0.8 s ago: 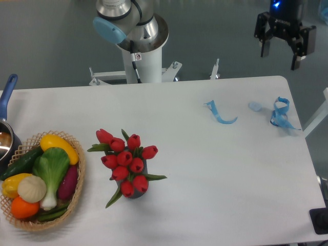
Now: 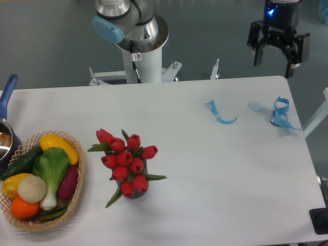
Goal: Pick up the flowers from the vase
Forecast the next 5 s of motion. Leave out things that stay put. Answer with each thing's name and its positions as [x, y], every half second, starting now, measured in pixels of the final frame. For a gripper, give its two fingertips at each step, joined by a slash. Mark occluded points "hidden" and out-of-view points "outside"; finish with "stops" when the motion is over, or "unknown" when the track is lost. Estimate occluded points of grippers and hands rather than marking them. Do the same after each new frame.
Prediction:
red tulip bouquet: [127, 163] [127, 163] [127, 163] [127, 163] [127, 163] [127, 163] [126, 163] [124, 163] [122, 161] [120, 157] [124, 145]
gripper: [288, 75]/[259, 64] [265, 91]/[234, 80] [220, 116]/[192, 100] [187, 135]/[160, 115] [168, 152]/[144, 130] [152, 167]/[129, 144] [141, 168]/[119, 144] [134, 169]/[118, 150] [130, 167]/[122, 157] [127, 158]/[118, 148] [128, 152]/[116, 141]

